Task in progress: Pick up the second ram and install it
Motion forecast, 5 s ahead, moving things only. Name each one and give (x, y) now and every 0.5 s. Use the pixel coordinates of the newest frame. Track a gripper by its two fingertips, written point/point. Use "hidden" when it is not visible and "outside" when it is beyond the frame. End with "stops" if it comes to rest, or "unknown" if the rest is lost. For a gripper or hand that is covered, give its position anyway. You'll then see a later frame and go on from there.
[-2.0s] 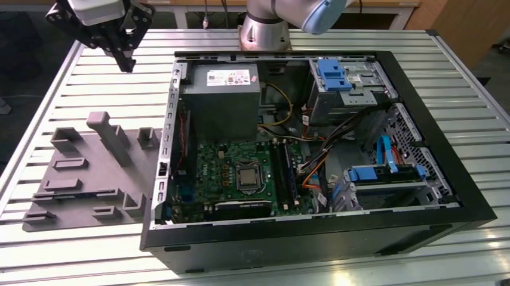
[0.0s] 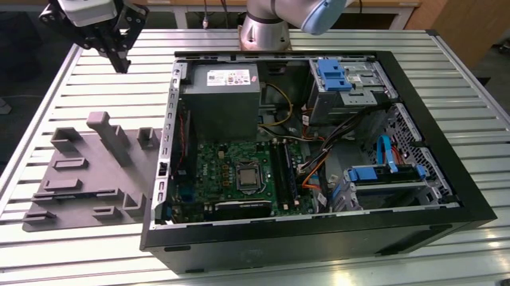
gripper: (123, 71)/(123, 71) (122, 71)/(122, 71) (121, 71)/(121, 71) (120, 71)/(120, 71) (119, 71)/(119, 71) (118, 72)/(117, 72) (116, 72)/(116, 72) (115, 72)/(115, 72) stops

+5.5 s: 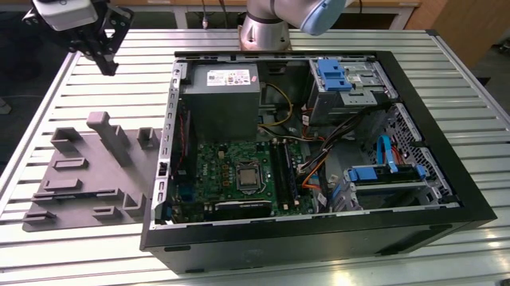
gripper: (110, 74)/(110, 74) (109, 75)/(108, 75) (107, 76)/(106, 76) (104, 78)/(104, 78) (102, 80)/(102, 80) (100, 81)/(100, 81) (98, 83)/(98, 83) (97, 85)/(96, 85) (95, 86)/(94, 86) (93, 87)/(93, 87) (91, 89)/(91, 89)

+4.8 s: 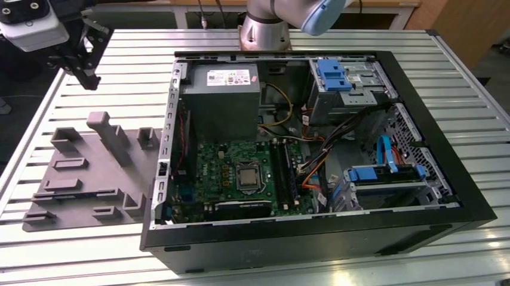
gripper: (92, 88)/(92, 88) (90, 90)/(90, 90) (89, 91)/(88, 91) (87, 93)/(86, 93) (85, 95)/(85, 95) (84, 96)/(83, 96) (82, 98)/(82, 98) (80, 99)/(80, 99) (79, 100)/(79, 100) stops

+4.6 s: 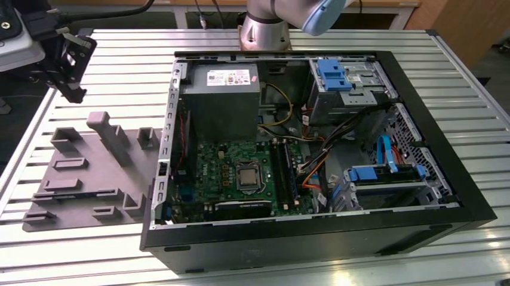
gripper: (77, 101)/(77, 101) (76, 102)/(75, 102) (74, 103)/(74, 103) (73, 104)/(72, 104) (71, 105)/(70, 105) (69, 107)/(68, 107) (67, 108)/(66, 108) (64, 109)/(64, 109) (62, 110)/(62, 110) (60, 111)/(60, 111) (59, 113)/(58, 113)

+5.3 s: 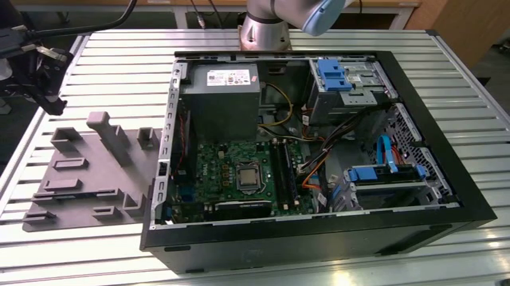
gripper: (57, 113)/(57, 113) (56, 114)/(55, 114) (54, 115)/(54, 115) (53, 117)/(52, 117) (51, 118)/(50, 118) (49, 119)/(49, 119) (47, 120)/(47, 120) (45, 121)/(45, 121) (43, 123)/(43, 123) (41, 124)/(41, 124) (40, 125)/(39, 125)

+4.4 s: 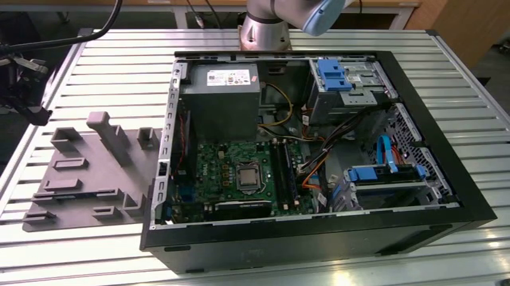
gripper: (42, 124)/(41, 124) (40, 125)/(40, 125) (38, 126)/(38, 126) (37, 128)/(36, 128) (36, 130)/(35, 130) (35, 132)/(35, 132) (34, 134)/(34, 134) (33, 135)/(32, 135) (31, 137)/(31, 137) (30, 139)/(29, 139) (28, 141)/(28, 141)

